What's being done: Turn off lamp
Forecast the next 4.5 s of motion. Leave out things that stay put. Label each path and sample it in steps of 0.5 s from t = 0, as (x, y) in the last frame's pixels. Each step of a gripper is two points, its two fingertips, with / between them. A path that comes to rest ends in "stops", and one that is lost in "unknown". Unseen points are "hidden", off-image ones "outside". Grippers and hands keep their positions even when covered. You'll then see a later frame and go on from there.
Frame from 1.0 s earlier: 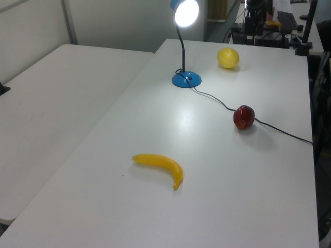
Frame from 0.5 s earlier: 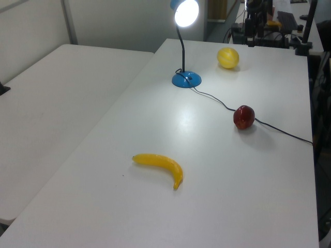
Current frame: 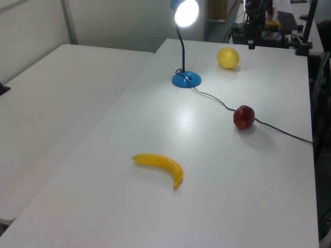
gripper: (258, 42)/(252, 49) (242, 53)/(242, 53) (223, 47)/(223, 47) (207, 57)/(206, 57) (200, 68)/(199, 69) (196, 72)/(195, 72) (192, 76)/(191, 76) (191, 77)/(191, 77) (192, 79)/(192, 79) (194, 83)/(194, 83)

